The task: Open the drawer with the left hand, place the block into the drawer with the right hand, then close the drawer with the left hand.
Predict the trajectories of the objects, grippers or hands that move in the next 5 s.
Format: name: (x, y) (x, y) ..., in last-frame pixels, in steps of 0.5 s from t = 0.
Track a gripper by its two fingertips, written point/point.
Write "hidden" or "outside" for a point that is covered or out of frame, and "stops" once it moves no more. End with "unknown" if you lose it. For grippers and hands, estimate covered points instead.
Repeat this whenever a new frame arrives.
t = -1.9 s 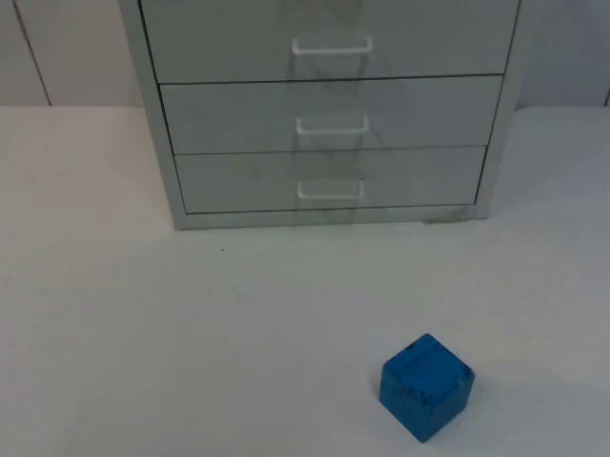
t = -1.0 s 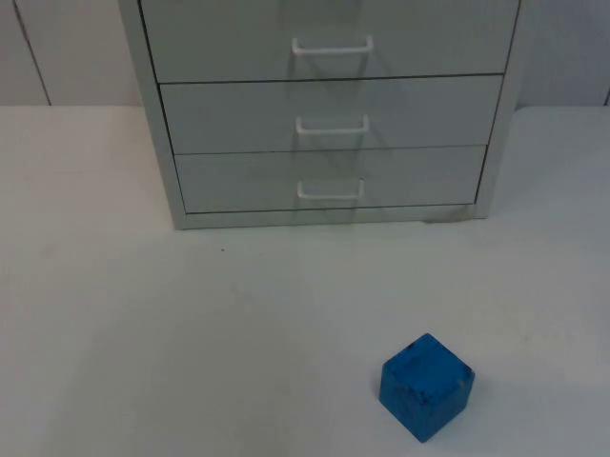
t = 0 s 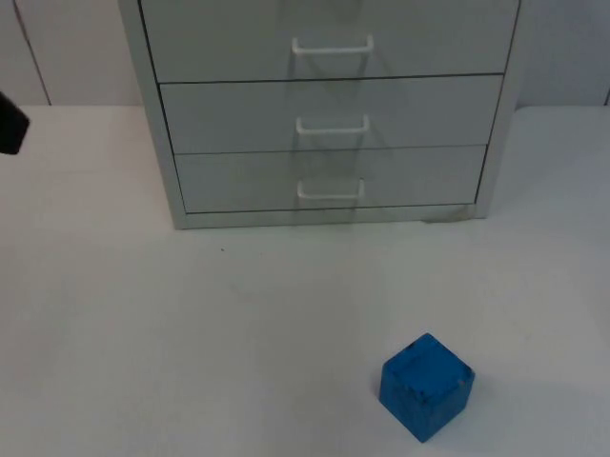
gray drawer with white handle: (331, 179) (331, 179) (331, 179) (331, 179) (331, 179) (331, 179) (331, 179) (336, 207) (339, 228) stops
robot's left gripper: outside/(3, 138) (144, 118)/(161, 183) (295, 144)/(296, 202) (324, 215)/(319, 265) (330, 193)/(330, 238) (324, 206)/(325, 248) (325, 213)/(325, 217) (331, 258)/(331, 263) (334, 317)/(334, 322) (335, 318)/(334, 330) (326, 285)/(324, 345)

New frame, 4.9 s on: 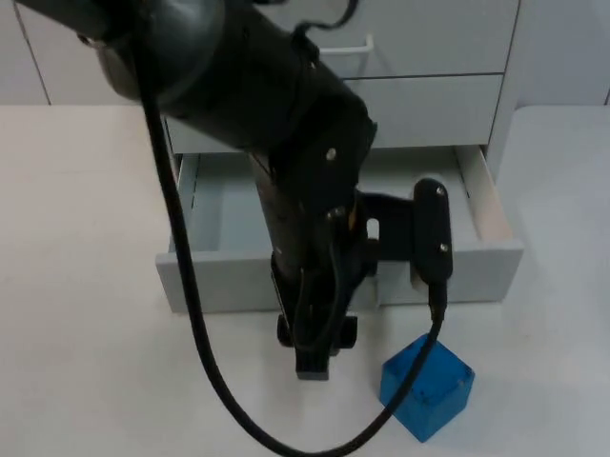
robot's left gripper: (328, 293)/(325, 353) (316, 285)/(325, 347) (230, 240)/(266, 276) (21, 241)/(78, 256) outside outside outside outside stops
robot's right gripper: outside outside outside outside outside outside outside outside outside (433, 411)/(521, 344) (405, 382)/(484, 331)

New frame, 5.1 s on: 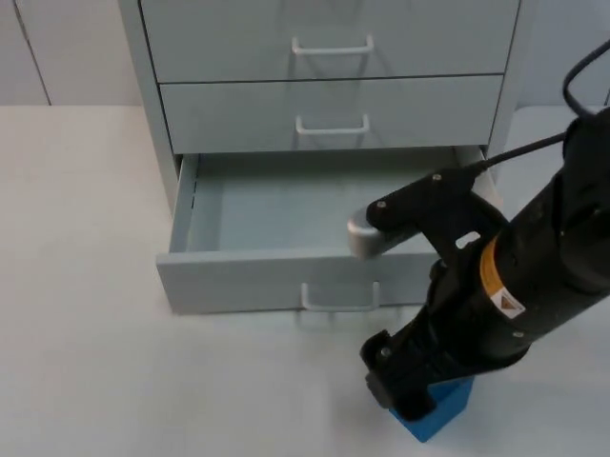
blue block: (426, 387) (460, 315) (494, 243) hidden hidden hidden hidden (382, 225) stops
robot's right gripper: (397, 385)/(474, 334) (413, 384)/(456, 357) (484, 239)/(541, 209) (473, 192)/(533, 171) (452, 165)/(508, 159) (372, 188)/(419, 185) (364, 219)/(420, 216) (377, 149)/(450, 155) (416, 143)/(497, 133) (564, 201)/outside outside

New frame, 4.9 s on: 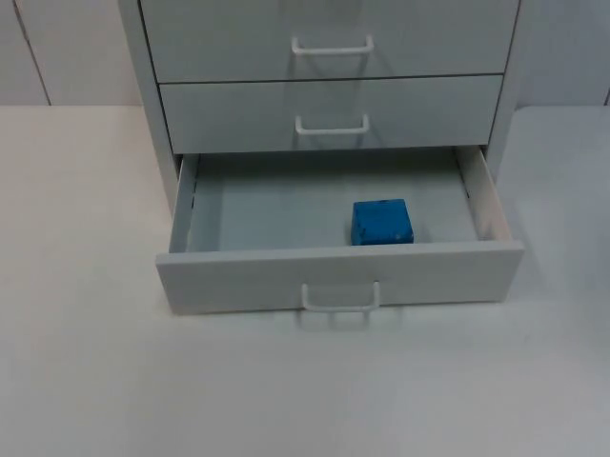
robot's left gripper: outside outside outside outside (39, 268)/(46, 270) (229, 295)/(230, 295) (256, 324)/(256, 324) (320, 299)/(320, 299) (326, 308)/(326, 308) (338, 295)/(338, 295) (361, 286)/(361, 286)

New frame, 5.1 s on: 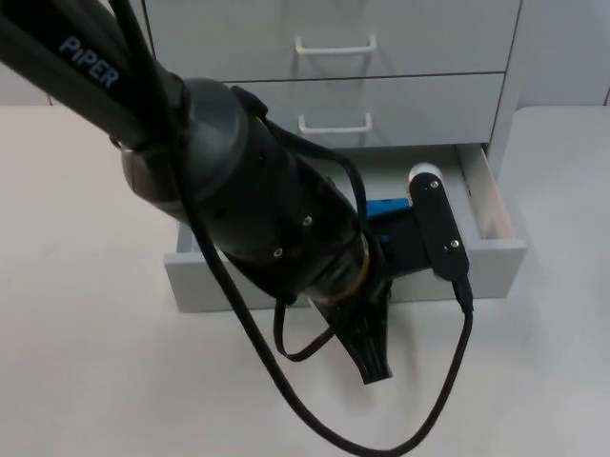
blue block: (387, 223) (377, 175) hidden hidden hidden hidden hidden hidden hidden hidden hidden
gray drawer with white handle: (345, 228) (337, 198) (335, 194) (333, 181) stops
robot's left gripper: (362, 286)/(362, 286) (308, 216)/(308, 217) (310, 211)/(310, 211) (273, 177)/(273, 178) (288, 253)/(288, 253) (315, 272)/(315, 272) (152, 190)/(152, 190) outside outside stops

